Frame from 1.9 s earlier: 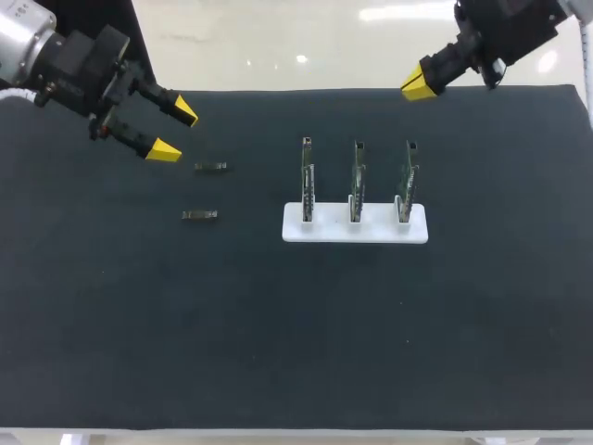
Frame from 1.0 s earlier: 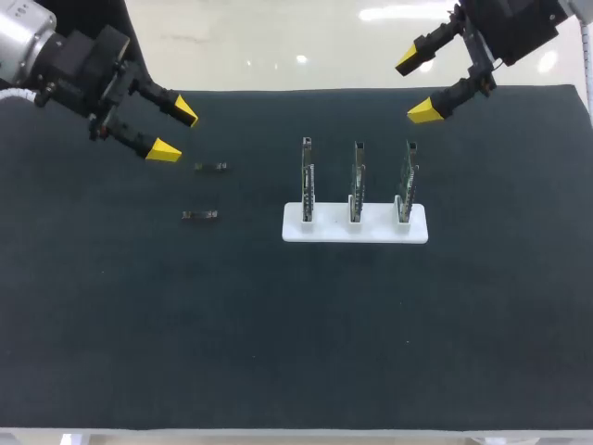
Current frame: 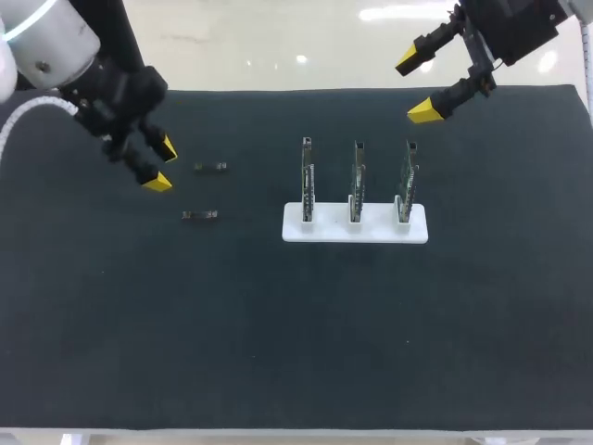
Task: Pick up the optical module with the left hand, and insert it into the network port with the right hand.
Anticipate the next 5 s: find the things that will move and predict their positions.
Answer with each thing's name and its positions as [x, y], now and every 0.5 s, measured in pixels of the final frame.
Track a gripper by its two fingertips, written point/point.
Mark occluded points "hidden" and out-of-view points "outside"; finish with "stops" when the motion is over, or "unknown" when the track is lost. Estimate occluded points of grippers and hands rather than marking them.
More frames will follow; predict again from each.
small metal optical module: [199, 215] [199, 215] [199, 215] [199, 215] [199, 215] [199, 215] [199, 215] [199, 215] [200, 215] [202, 207] [199, 171]
robot's left gripper: [172, 155]/[165, 192] [164, 158]/[160, 195] [175, 165]/[168, 206] [179, 177]/[173, 217] [183, 186]/[177, 223] [191, 188]/[182, 225] [191, 191]/[183, 228] [193, 195]/[186, 231] [189, 204]/[185, 225] [191, 207]/[188, 223] [187, 170]/[184, 186]

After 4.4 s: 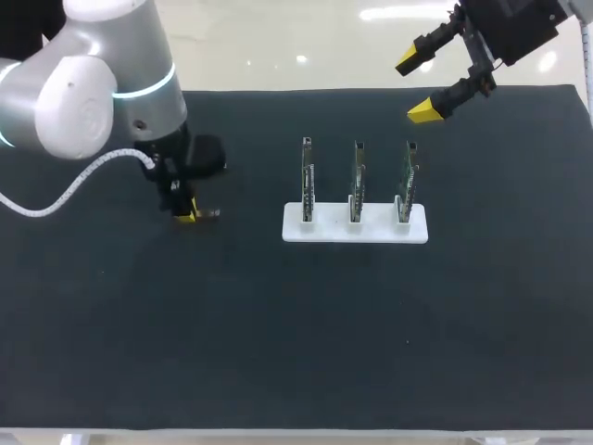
small metal optical module: [202, 214] [200, 178] [194, 145] [188, 140] [183, 124] [184, 119] [196, 124] [194, 115] stops
robot's left gripper: [191, 208]/[188, 225] [189, 177]/[186, 194] [183, 144]/[179, 162] [178, 142]/[174, 162] [182, 125]/[178, 145] [184, 120]/[181, 142] [202, 127]/[199, 149] [198, 119]/[194, 139] stops
robot's right gripper: [412, 116]/[401, 73] [412, 116]/[401, 73] [412, 116]/[401, 73] [412, 116]/[401, 73] [412, 116]/[401, 73] [412, 116]/[401, 73] [412, 116]/[401, 73] [412, 116]/[401, 73] [412, 116]/[401, 73] [399, 112]/[390, 70] [316, 111]/[321, 71]

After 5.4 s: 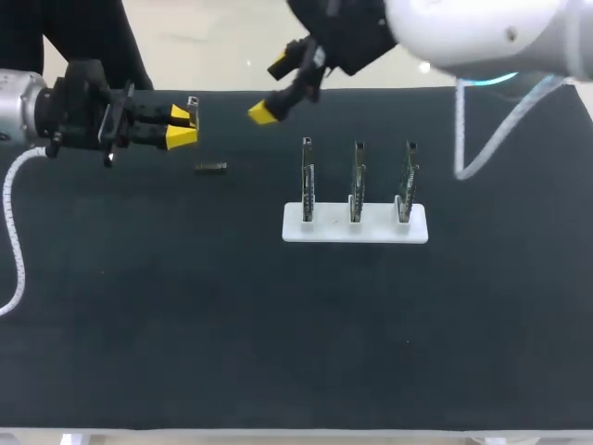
robot's left gripper: [199, 118]/[195, 139] [199, 118]/[195, 139] [199, 118]/[195, 139] [199, 118]/[195, 139] [199, 118]/[195, 139] [199, 118]/[195, 138] [199, 118]/[195, 138] [201, 106]/[192, 152] [194, 116]/[185, 163] [158, 116]/[141, 161] [136, 107]/[116, 152]
robot's right gripper: [257, 117]/[274, 77] [204, 121]/[229, 82] [183, 129]/[206, 87] [185, 123]/[201, 89] [183, 117]/[191, 100] [187, 110]/[190, 103] [186, 110]/[189, 103] [186, 113]/[189, 105] [187, 115]/[190, 107] [189, 115]/[192, 108] [194, 115]/[197, 108]

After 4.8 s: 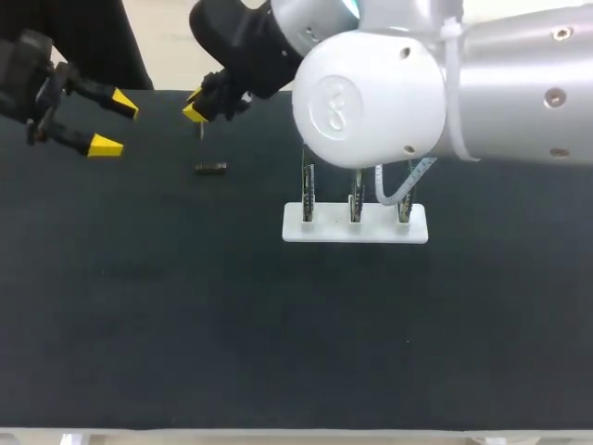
small metal optical module: [199, 121] [208, 119] [262, 108] [316, 98] [335, 112] [354, 125] [361, 130] [360, 130] [361, 131] [361, 135] [361, 142]
robot's right gripper: [192, 116]/[195, 108] [201, 113]/[204, 105] [249, 100]/[250, 93] [314, 93]/[314, 86] [348, 111]/[349, 104] [359, 122]/[360, 115] [360, 121]/[360, 114] [358, 122]/[358, 115] [360, 123]/[360, 116] [361, 126]/[361, 120] [362, 129]/[361, 122]

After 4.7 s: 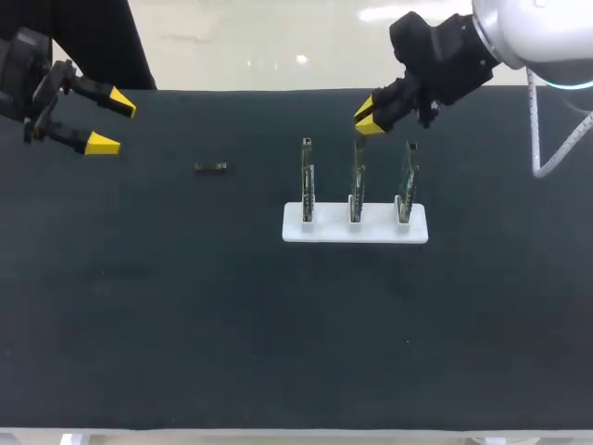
small metal optical module: [361, 137] [360, 144] [359, 150] stops
robot's right gripper: [361, 129]/[361, 122] [361, 130]/[361, 123] [355, 131]/[356, 108] [356, 123]/[356, 107] [357, 124]/[357, 123] [358, 131]/[358, 130] [359, 138]/[359, 137] [357, 139]/[357, 139] [357, 140]/[357, 139] [354, 139]/[354, 138] [353, 135]/[353, 135]

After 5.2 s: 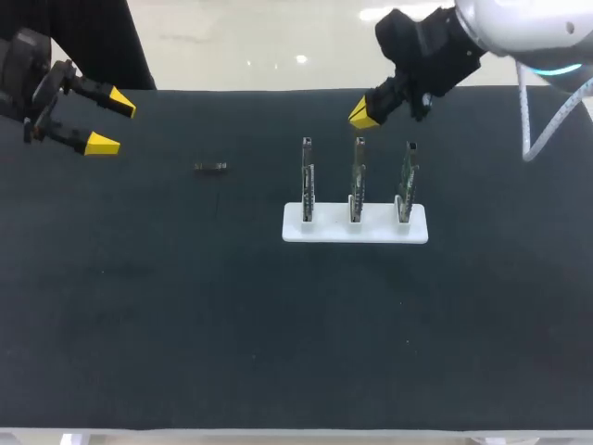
robot's left gripper: [136, 107]/[116, 152] [136, 107]/[116, 152] [136, 107]/[116, 152] [136, 107]/[116, 152] [136, 107]/[116, 152] [136, 107]/[116, 152] [128, 114]/[108, 158] [89, 113]/[74, 147] [97, 123]/[92, 146] [108, 120]/[98, 142] [146, 113]/[134, 144]
robot's right gripper: [356, 123]/[356, 123] [397, 99]/[397, 99] [454, 97]/[454, 97] [470, 100]/[467, 86] [473, 117]/[464, 71] stops

